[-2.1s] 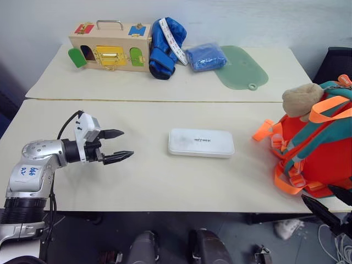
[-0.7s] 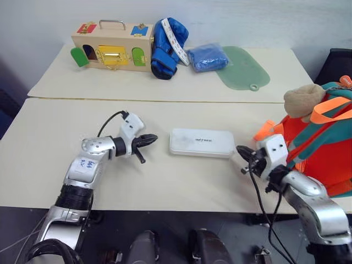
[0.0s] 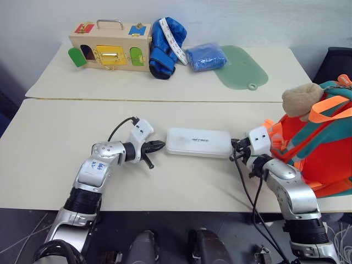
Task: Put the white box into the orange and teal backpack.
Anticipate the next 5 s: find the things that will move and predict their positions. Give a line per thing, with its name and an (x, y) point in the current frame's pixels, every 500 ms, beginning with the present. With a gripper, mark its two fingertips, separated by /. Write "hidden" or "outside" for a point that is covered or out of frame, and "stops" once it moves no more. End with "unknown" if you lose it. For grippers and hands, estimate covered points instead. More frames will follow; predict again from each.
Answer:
white box: (199, 142) (196, 145) (196, 145) (197, 142) (198, 137) (195, 125) (189, 106) (174, 91) (177, 71) (195, 55) (214, 89)
orange and teal backpack: (322, 142) (322, 142) (322, 142) (322, 142) (322, 142) (322, 142) (322, 141) (322, 138) (304, 135) (278, 134) (281, 133)
beige plush keychain: (303, 101) (303, 101) (303, 101) (303, 101) (303, 101) (303, 101) (303, 99) (308, 91) (280, 103) (247, 124) (253, 125)
left gripper: (165, 143)/(166, 145) (150, 145)/(153, 148) (158, 143)/(163, 145) (172, 141)/(178, 142) (179, 138)/(184, 138) (177, 129)/(182, 127) (170, 113)/(175, 112) (158, 100)/(163, 98) (157, 85)/(161, 83) (164, 75)/(169, 72) (186, 99)/(191, 103)
right gripper: (229, 141)/(232, 139) (229, 148)/(231, 146) (228, 149)/(230, 147) (227, 150)/(229, 147) (228, 152)/(230, 149) (254, 156)/(269, 151) (301, 151)/(328, 145) (285, 132)/(293, 128) (269, 145)/(272, 141) (261, 173)/(263, 166) (265, 168)/(266, 162)

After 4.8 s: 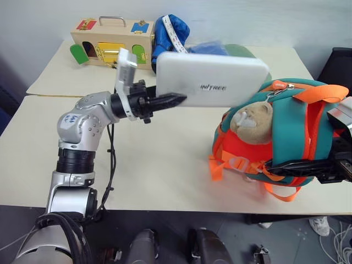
white box: (211, 80) (219, 102) hidden hidden hidden hidden hidden hidden hidden hidden hidden
orange and teal backpack: (281, 133) (282, 133) (283, 134) (282, 136) (283, 137) (283, 137) (274, 135) (266, 130) (261, 126) (252, 128) (253, 127)
beige plush keychain: (252, 123) (254, 128) (251, 130) (246, 128) (247, 126) (247, 123) (214, 106) (188, 119) (182, 105) (173, 128) (178, 145)
left gripper: (181, 97)/(187, 97) (192, 101)/(198, 112) (227, 112)/(230, 130) (213, 110)/(215, 132) (234, 104)/(237, 134) (242, 111)/(245, 131) (206, 95)/(207, 109) (179, 109)/(180, 120) (174, 95)/(175, 105) (164, 119)/(164, 128) (166, 136)/(171, 148)
right gripper: (267, 170)/(268, 163) (261, 165)/(263, 159) (252, 164)/(255, 159) (245, 168)/(248, 162) (244, 169)/(247, 163) (244, 171)/(247, 165) (254, 171)/(257, 166) (262, 162)/(265, 158) (260, 156)/(263, 152) (255, 157)/(258, 153) (257, 164)/(261, 156)

